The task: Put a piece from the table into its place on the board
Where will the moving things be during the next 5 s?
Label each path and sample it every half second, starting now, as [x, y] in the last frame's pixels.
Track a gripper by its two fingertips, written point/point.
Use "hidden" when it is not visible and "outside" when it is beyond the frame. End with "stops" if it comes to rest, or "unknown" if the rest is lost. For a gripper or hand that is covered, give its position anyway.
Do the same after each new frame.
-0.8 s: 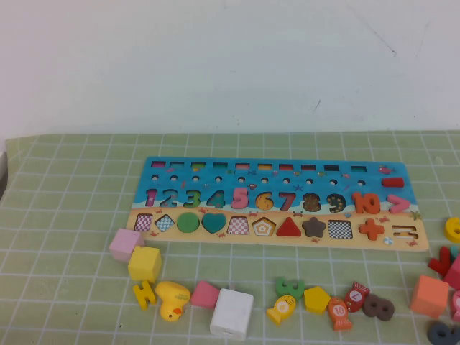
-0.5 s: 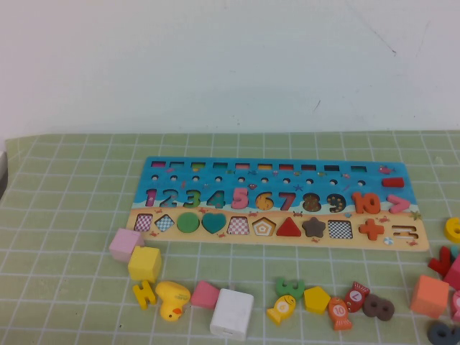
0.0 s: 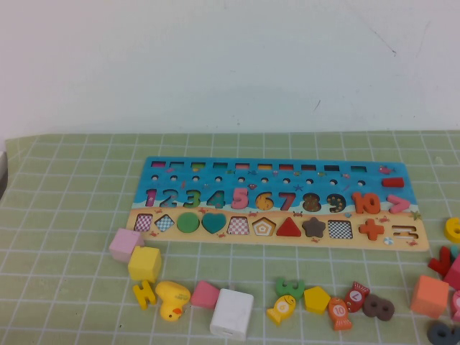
yellow number 6 piece: [455, 229] [455, 229] [455, 229] [455, 229] [455, 229] [455, 229] [455, 229] [456, 229] [453, 229] [448, 229] [430, 194]
robot's right gripper: outside outside outside outside outside outside [454, 213]/outside [449, 225]/outside [446, 222]/outside [438, 225]/[455, 222] [436, 192]/[452, 190]

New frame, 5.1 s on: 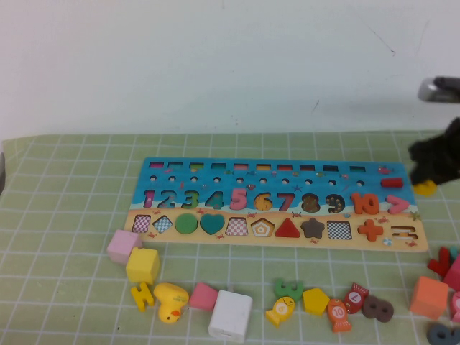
yellow number 6 piece: [425, 185] [285, 170] [262, 200] [264, 200] stops
robot's right gripper: [415, 179]/[431, 178] [279, 163]/[292, 164] [254, 195]/[269, 192] [259, 198]/[274, 197] [258, 200]/[276, 199] [254, 182]/[278, 181] [289, 190]/[290, 190] [353, 83]/[353, 83] outside outside outside

